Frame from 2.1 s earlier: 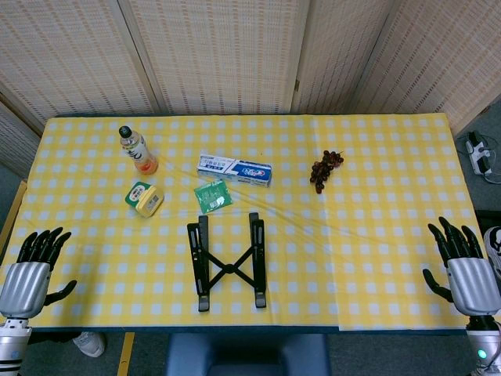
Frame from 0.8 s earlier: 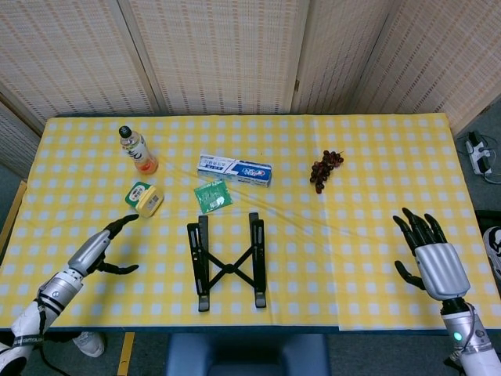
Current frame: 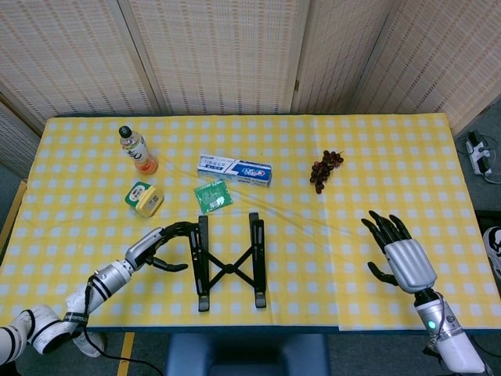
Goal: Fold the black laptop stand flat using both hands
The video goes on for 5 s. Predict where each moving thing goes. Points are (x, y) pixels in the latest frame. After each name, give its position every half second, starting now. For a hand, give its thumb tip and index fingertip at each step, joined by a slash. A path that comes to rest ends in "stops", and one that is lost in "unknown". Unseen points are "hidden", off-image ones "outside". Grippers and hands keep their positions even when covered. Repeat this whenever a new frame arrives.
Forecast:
black laptop stand: (228, 262) (229, 264) (228, 267) (227, 268) (227, 268) (227, 268) (226, 269) stops
left robot hand: (186, 266)/(196, 227) (194, 269)/(204, 244) (191, 283)/(202, 260) (187, 297)/(198, 271) (187, 298)/(197, 273) (186, 295)/(197, 271) (186, 292)/(196, 270) (187, 289)/(198, 268) (190, 286)/(199, 267) (190, 286)/(199, 267) (187, 291)/(199, 265)
right robot hand: (369, 264)/(362, 220) (348, 269)/(338, 227) (318, 278)/(307, 234) (284, 285)/(267, 246) (259, 285)/(238, 255) (250, 285)/(230, 261) (252, 286)/(233, 269) (256, 287)/(239, 272) (258, 287)/(244, 273) (257, 290)/(245, 278) (261, 304)/(243, 279)

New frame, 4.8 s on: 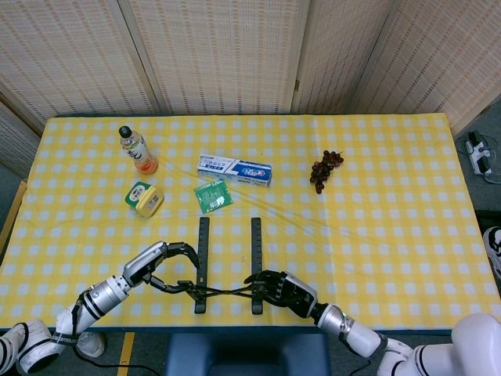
left robot hand: (189, 287)/(198, 267) (182, 297)/(200, 262) (180, 305)/(199, 262) (190, 306)/(207, 264) (192, 294)/(206, 255) (193, 288)/(204, 251) (193, 290)/(203, 255) (194, 289)/(203, 259) (195, 290)/(204, 262) stops
right robot hand: (258, 294)/(244, 282) (265, 319)/(242, 276) (269, 316)/(244, 267) (268, 320)/(242, 271) (270, 326)/(242, 276) (272, 328)/(243, 279) (271, 325)/(245, 277) (270, 323)/(245, 275) (271, 322)/(246, 273) (271, 321)/(247, 272) (270, 318)/(248, 269)

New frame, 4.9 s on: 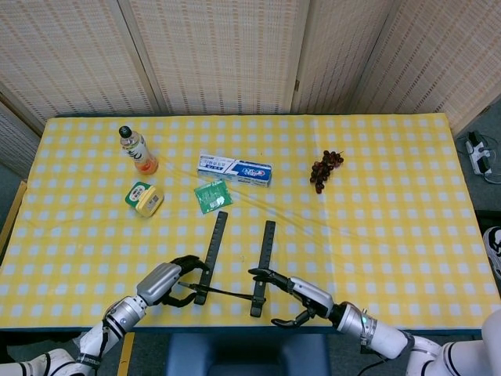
left robot hand: (196, 294)/(209, 269) (176, 284)/(190, 244) (169, 271)/(181, 231) (166, 259)/(177, 219) (177, 254)/(194, 215) (195, 249)/(216, 209) (206, 245)/(226, 205) (210, 244)/(229, 204) (210, 244)/(228, 204) (213, 246)/(229, 206) (220, 251)/(236, 210)
right robot hand: (272, 320)/(249, 271) (264, 309)/(245, 259) (276, 277)/(269, 228) (289, 253)/(290, 203) (297, 261)/(291, 221) (284, 277)/(275, 262) (276, 278)/(269, 268) (274, 280)/(267, 270) (272, 280)/(261, 267) (267, 279)/(254, 265) (259, 278)/(246, 264)

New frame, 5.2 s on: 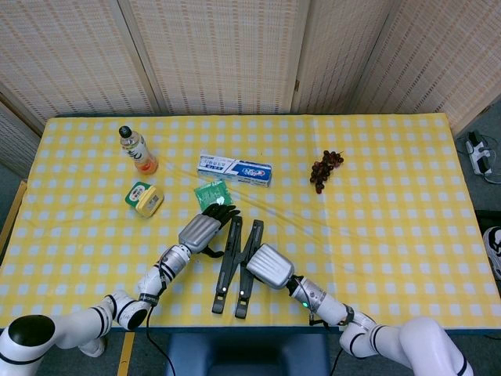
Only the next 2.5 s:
left robot hand: (223, 253)/(240, 211) (215, 250)/(230, 206) (194, 238)/(203, 192) (186, 235)/(192, 187) (185, 234)/(189, 186) (184, 232)/(188, 184)
right robot hand: (256, 277)/(243, 263) (250, 276)/(236, 263) (236, 271)/(221, 262) (233, 273)/(214, 264) (236, 275)/(219, 265) (240, 272)/(224, 261)

